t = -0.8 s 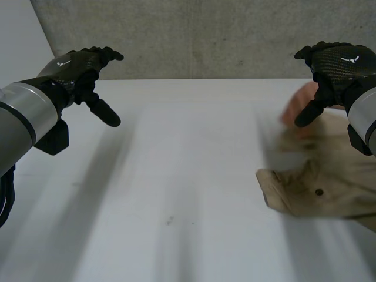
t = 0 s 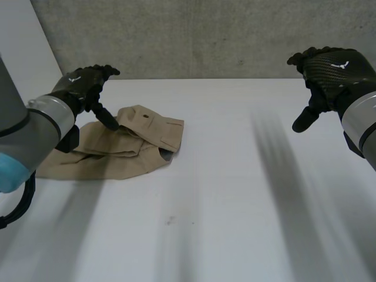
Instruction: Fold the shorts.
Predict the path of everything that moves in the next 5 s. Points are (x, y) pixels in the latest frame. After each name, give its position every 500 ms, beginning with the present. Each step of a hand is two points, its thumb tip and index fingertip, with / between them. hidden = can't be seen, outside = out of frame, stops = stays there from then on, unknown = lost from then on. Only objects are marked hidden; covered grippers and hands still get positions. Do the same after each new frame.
khaki shorts: (109, 148) (109, 148) (107, 124) (173, 144) (183, 167) (189, 181) (178, 173) (157, 164) (154, 167) (153, 166) (153, 152)
left robot hand: (116, 127)/(119, 73) (100, 160)/(107, 119) (97, 103)/(100, 94) (179, 108)/(184, 86) (165, 165)/(178, 122) (158, 196)/(172, 155) (138, 160)/(140, 138) (97, 129)/(91, 91) (100, 195)/(101, 150) (112, 207)/(113, 181) (102, 158)/(102, 144)
right robot hand: (295, 129)/(288, 62) (288, 142)/(273, 80) (287, 144)/(273, 82) (295, 125)/(283, 59) (277, 179)/(261, 122) (259, 211)/(245, 168) (240, 206)/(234, 183) (224, 200)/(219, 185) (224, 177)/(220, 162) (223, 170)/(219, 154) (242, 136)/(237, 120)

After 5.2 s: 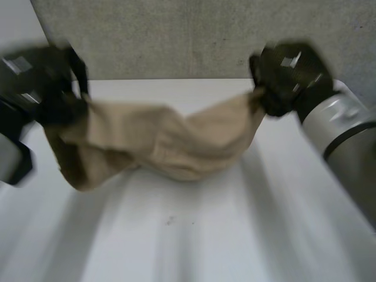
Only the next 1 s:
khaki shorts: (154, 139) (188, 166) (201, 196)
left robot hand: (84, 110)/(85, 95) (69, 63)/(70, 45) (136, 146)/(137, 99)
right robot hand: (263, 104)/(257, 87) (289, 72)/(288, 54) (267, 134)/(260, 88)

